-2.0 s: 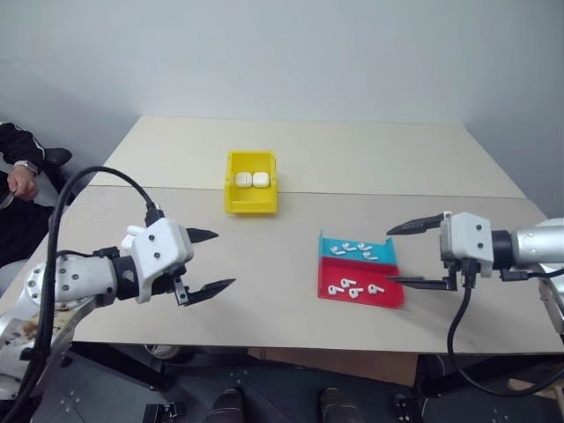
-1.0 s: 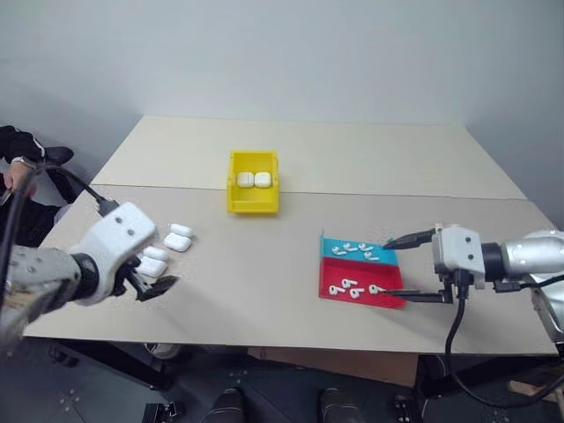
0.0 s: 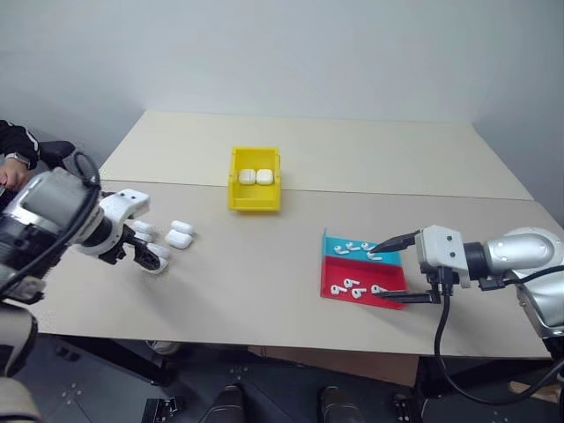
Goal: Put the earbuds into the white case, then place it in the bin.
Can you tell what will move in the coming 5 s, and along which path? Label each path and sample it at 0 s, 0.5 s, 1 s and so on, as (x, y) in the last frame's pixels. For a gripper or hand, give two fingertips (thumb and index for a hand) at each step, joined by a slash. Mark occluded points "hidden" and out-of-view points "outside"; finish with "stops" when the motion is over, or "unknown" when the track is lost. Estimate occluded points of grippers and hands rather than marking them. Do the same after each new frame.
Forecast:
white earbud case: (152, 262) (152, 262) (152, 262) (156, 257) (238, 235) (266, 256) (272, 273) (277, 273) (276, 274) stops
left gripper: (139, 244)/(159, 266) (141, 250)/(169, 267) (141, 254)/(173, 269) (144, 256)/(167, 268) (232, 229)/(250, 254) (263, 243)/(284, 274) (270, 256)/(291, 292) (275, 256)/(296, 295) (274, 257)/(294, 298) stops
right gripper: (369, 251)/(370, 294) (369, 257)/(370, 300) (370, 258)/(371, 300) (371, 257)/(372, 299) (382, 240)/(382, 283) (384, 254)/(395, 297) (380, 259)/(392, 297) (373, 266)/(384, 295) (368, 272)/(376, 294) (368, 277)/(374, 294) (369, 280)/(373, 292)
hand on the right: (2, 182)/(8, 188) (4, 180)/(11, 187) (5, 181)/(12, 188) (1, 172)/(6, 178) (0, 153)/(3, 159) (16, 161)/(22, 166) (40, 193)/(51, 198) (42, 196)/(55, 202) stops
hand on the left: outside outside outside outside outside outside (1, 174)/(3, 183) outside (2, 183)/(5, 196) (5, 186)/(10, 199) (6, 188)/(13, 201)

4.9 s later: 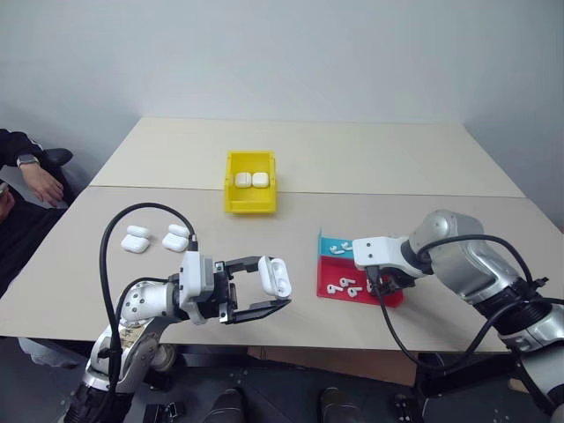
white earbud case: (274, 278) (274, 278) (282, 264) (292, 260) (296, 259) (296, 257) (292, 260) (286, 265) (280, 276) (283, 287) (285, 292)
white earbud: (376, 289) (374, 286) (365, 239) (354, 202) (314, 225) (301, 239) (296, 246) (289, 254) (283, 267) (286, 276) (288, 280)
left gripper: (271, 260)/(292, 300) (271, 262)/(291, 302) (279, 247)/(302, 290) (290, 239)/(311, 290) (294, 239)/(314, 290) (294, 238)/(314, 289) (290, 242)/(309, 289) (284, 248)/(301, 291) (278, 259)/(293, 300) (282, 268)/(296, 309) (284, 272)/(299, 314)
right gripper: (368, 279)/(374, 293) (369, 282)/(373, 291) (364, 232)/(363, 245) (353, 191)/(351, 210) (312, 212)/(311, 234) (298, 227)/(299, 249) (305, 223)/(307, 249) (319, 215)/(323, 248) (355, 210)/(356, 233) (364, 227)/(367, 245) (363, 241)/(369, 257)

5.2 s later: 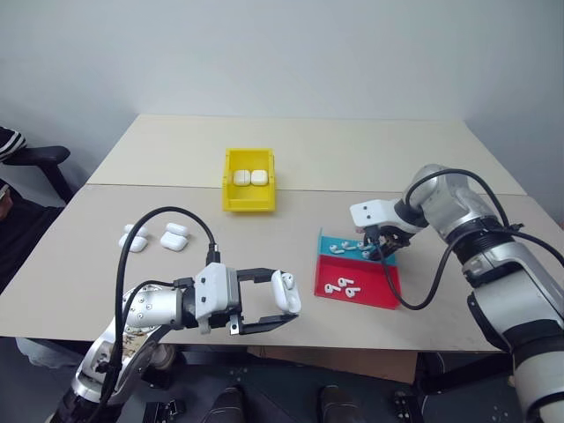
white earbud case: (285, 293) (285, 293) (285, 293) (285, 293) (285, 294) (287, 285) (298, 245) (308, 227) (311, 231) (310, 235) (309, 236)
white earbud: (288, 281) (287, 282) (287, 282) (287, 282) (287, 282) (290, 274) (299, 234) (310, 217) (313, 220) (313, 223) (312, 226)
white earbud: (370, 256) (370, 256) (370, 256) (369, 256) (368, 255) (369, 236) (365, 181) (353, 199) (321, 222) (320, 237) (319, 243)
left gripper: (285, 273)/(299, 315) (284, 274)/(298, 316) (284, 274)/(298, 316) (284, 274)/(298, 316) (284, 274)/(298, 317) (285, 266)/(300, 308) (293, 228)/(314, 267) (304, 212)/(325, 252) (306, 216)/(328, 256) (306, 220)/(326, 259) (305, 222)/(324, 260)
right gripper: (363, 244)/(369, 259) (364, 247)/(369, 260) (364, 249)/(368, 260) (364, 250)/(368, 260) (365, 249)/(368, 259) (368, 230)/(369, 243) (366, 173)/(360, 190) (354, 190)/(345, 207) (322, 213)/(314, 231) (320, 228)/(314, 246) (320, 230)/(317, 250)
hand on the right: outside outside outside (23, 170)/(30, 175) (45, 187)/(53, 195) (46, 187)/(53, 196) (49, 186)/(57, 196) stops

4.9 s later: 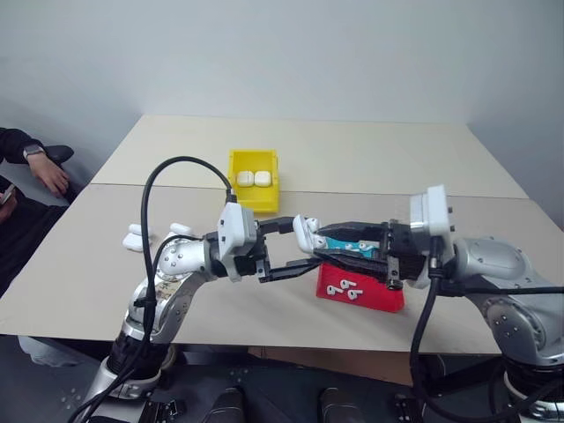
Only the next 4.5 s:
white earbud case: (308, 235) (309, 238) (317, 245) (321, 250) (323, 252) (295, 159) (264, 179) (267, 189) (264, 192) (262, 192)
left gripper: (305, 221)/(324, 260) (305, 224)/(324, 262) (312, 228)/(328, 265) (316, 230)/(330, 269) (317, 233)/(330, 271) (286, 156)/(308, 170) (255, 175)/(272, 177) (255, 173)/(286, 182) (241, 191)/(262, 221) (209, 234)/(216, 279)
right gripper: (316, 232)/(313, 252) (339, 222)/(335, 244) (311, 224)/(311, 228) (294, 239)/(294, 243) (305, 236)/(305, 241) (337, 196)/(337, 199) (336, 206)/(336, 210) (344, 220)/(344, 224) (383, 242)/(383, 246) (424, 255)/(424, 258)
hand on the right: (48, 187)/(59, 196) (49, 187)/(61, 196) (48, 186)/(59, 195) (46, 183)/(57, 190) (41, 181)/(48, 185) (24, 156)/(34, 158) (33, 154)/(39, 159) (18, 151)/(28, 154) (16, 159)/(24, 161) (17, 165)/(24, 166)
hand on the left: (13, 189)/(16, 201) (15, 189)/(18, 201) (13, 190)/(15, 201) (14, 188)/(18, 199) (14, 188)/(18, 199) (16, 192)/(29, 193) (14, 191)/(28, 190) (13, 191)/(28, 189) (6, 194)/(19, 196) (4, 195)/(13, 204)

